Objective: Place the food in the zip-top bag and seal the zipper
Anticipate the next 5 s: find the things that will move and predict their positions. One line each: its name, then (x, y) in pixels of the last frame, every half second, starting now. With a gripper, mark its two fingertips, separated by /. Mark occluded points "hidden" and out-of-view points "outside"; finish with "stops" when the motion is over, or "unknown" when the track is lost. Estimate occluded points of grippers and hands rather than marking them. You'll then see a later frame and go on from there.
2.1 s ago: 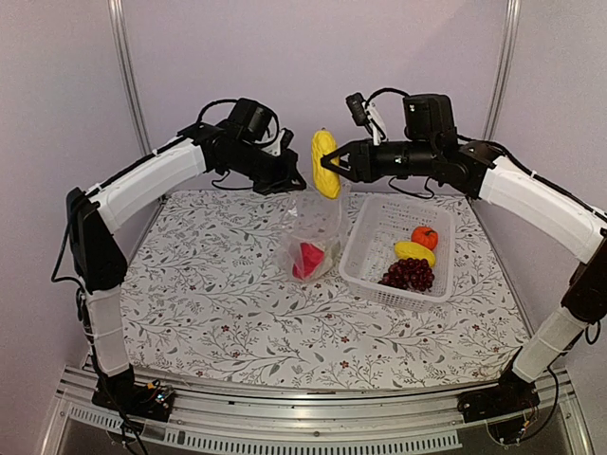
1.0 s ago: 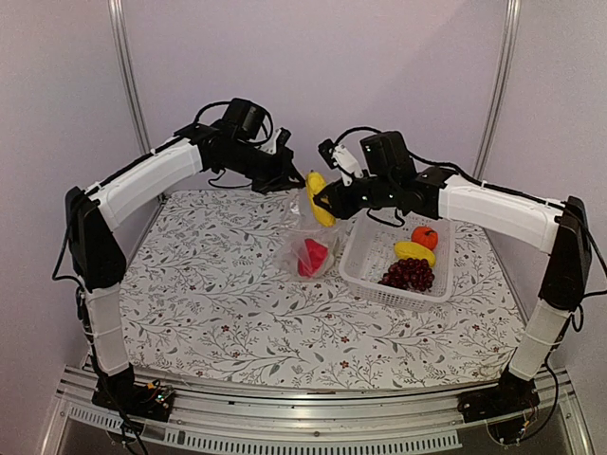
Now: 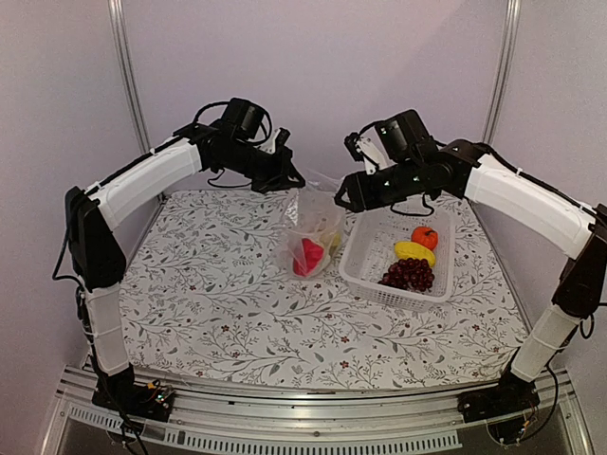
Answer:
clear zip-top bag: (312, 227) (313, 223) (316, 214) (302, 212) (308, 224) (315, 226) (314, 224) stops
yellow toy corn: (324, 245) (325, 241) (325, 234) (314, 235) (319, 243) stops
red toy pepper: (307, 257) (309, 255) (315, 250) (295, 246) (304, 257) stops
robot's left gripper: (303, 184)/(303, 184) (302, 190)/(308, 187) (290, 196)/(290, 196) (274, 183)/(274, 183) (286, 193)/(286, 193) (296, 198)/(296, 198) (293, 195)/(293, 195) (292, 193)/(292, 193) stops
robot's right gripper: (336, 201)/(352, 198) (344, 215)/(344, 215) (338, 189)/(338, 189) (324, 182)/(330, 185) (332, 194)/(345, 198) (368, 166)/(383, 170) (400, 174)/(425, 174) (413, 209)/(434, 211) (410, 220)/(430, 221) (416, 222)/(436, 223) (411, 230)/(435, 231)

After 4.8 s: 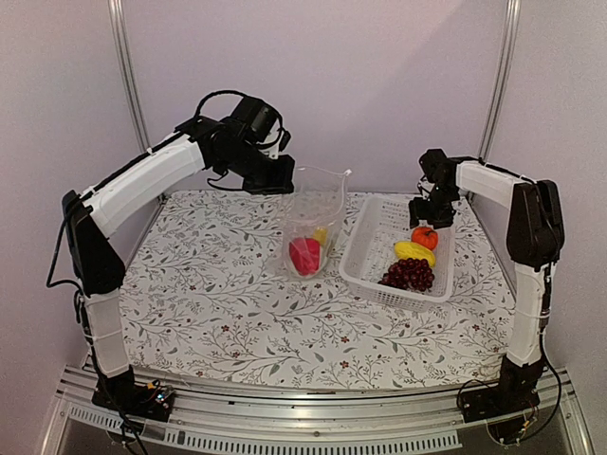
orange toy pumpkin: (424, 238) (425, 238) (423, 237) (421, 238) (420, 238) (419, 238) (407, 212) (378, 179) (335, 173) (321, 181) (323, 193)
robot's right gripper: (413, 226)/(435, 227) (410, 228)/(435, 229) (413, 231)/(438, 230) (411, 232)/(438, 232) (410, 235)/(436, 235) (411, 235)/(434, 236) (406, 210)/(430, 211) (368, 178)/(392, 178) (321, 162)/(344, 160) (310, 183)/(332, 179) (311, 197)/(336, 192)

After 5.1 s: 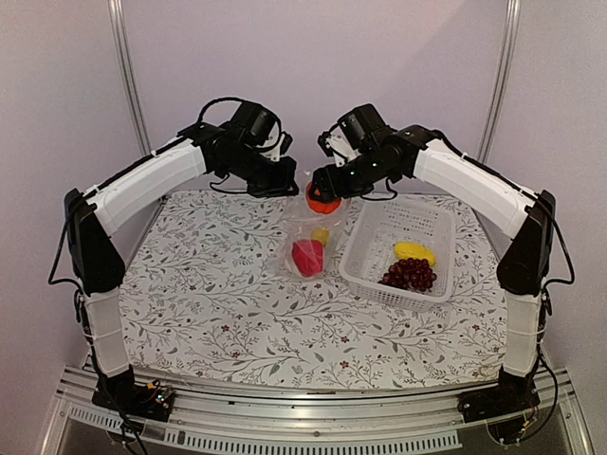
orange toy pumpkin: (323, 196) (323, 197) (317, 228) (318, 234) (318, 235) (312, 230) stops
red toy pepper: (307, 257) (308, 257) (307, 257) (307, 257) (307, 260) (297, 255) (288, 254) stops
robot's left gripper: (297, 192)/(297, 192) (297, 192)/(297, 192) (297, 192)/(297, 192) (298, 191)/(298, 191) (297, 196)/(297, 196) (284, 183)/(284, 183) (284, 187)/(284, 187) (286, 189)/(286, 189) (291, 193)/(291, 193) stops
robot's right gripper: (313, 196)/(337, 191) (310, 196)/(338, 191) (310, 194)/(339, 190) (338, 184)/(360, 181) (341, 203)/(346, 203) (334, 171)/(334, 171) (364, 202)/(382, 204) (390, 222)/(410, 221) (405, 232)/(428, 227) (396, 247)/(419, 245) (391, 250)/(416, 249)

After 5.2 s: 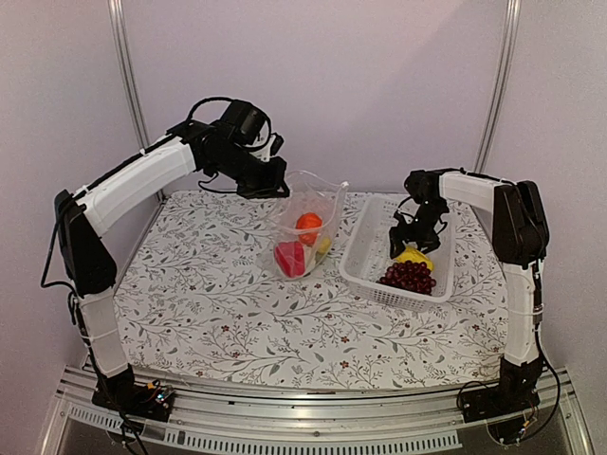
yellow toy squash: (413, 259) (418, 260) (408, 230) (375, 181) (338, 161) (317, 174) (308, 231) (317, 242) stops
robot's right gripper: (392, 257)/(417, 256) (402, 254)/(418, 254) (396, 216)/(411, 218) (359, 155)/(370, 159) (326, 136)/(334, 138) (301, 151)/(310, 150) (288, 166)/(303, 163) (307, 154)/(325, 153) (367, 177)/(387, 178) (389, 245)/(411, 244) (399, 282)/(422, 275)

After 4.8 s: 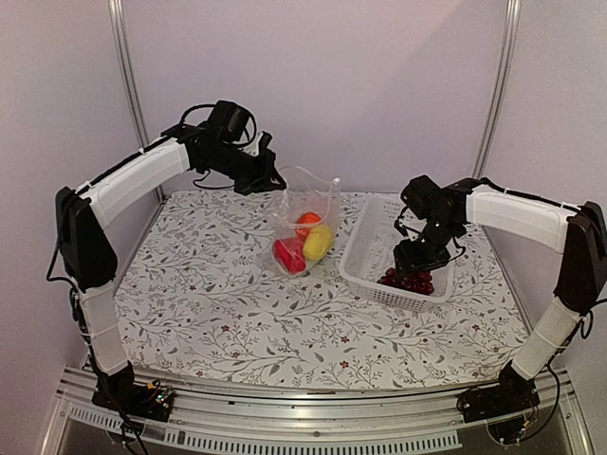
bunch of dark red grapes: (408, 280) (409, 280) (401, 275) (405, 273) (406, 273) (405, 273) (403, 266) (399, 233) (389, 171) (357, 154) (329, 179)
robot's right gripper: (398, 276)/(420, 270) (404, 281)/(427, 269) (400, 263)/(422, 260) (400, 240)/(421, 239) (402, 262)/(417, 257) (400, 276)/(418, 270) (405, 265)/(409, 264) (403, 222)/(406, 222) (394, 153)/(395, 154) (364, 138)/(365, 139) (339, 162)/(339, 162)

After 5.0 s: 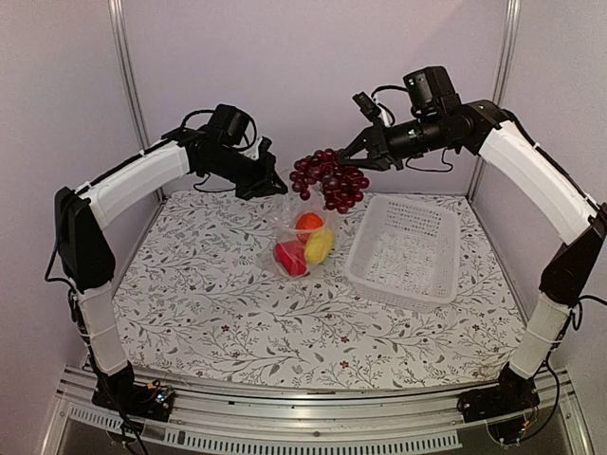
yellow toy squash: (319, 246) (320, 246) (321, 247) (321, 249) (322, 258) (322, 261) (322, 262) (317, 262) stops
bunch of dark red grapes: (329, 179) (327, 208) (322, 209) (321, 211) (330, 231) (330, 237) (329, 237) (324, 238) stops
robot's left gripper: (286, 191)/(286, 191) (294, 191)/(294, 191) (302, 191)/(302, 191) (302, 191)/(302, 191) (303, 194)/(303, 194) (295, 199)/(295, 199) stops
robot's right gripper: (339, 162)/(339, 162) (329, 192)/(330, 192) (321, 193)/(322, 194) (319, 183)/(319, 184) (311, 191)/(321, 198) (335, 206)/(353, 213) (343, 246)/(364, 247) (338, 245)/(344, 245) (320, 210)/(328, 210) (339, 260)/(359, 258) (332, 258)/(348, 257)

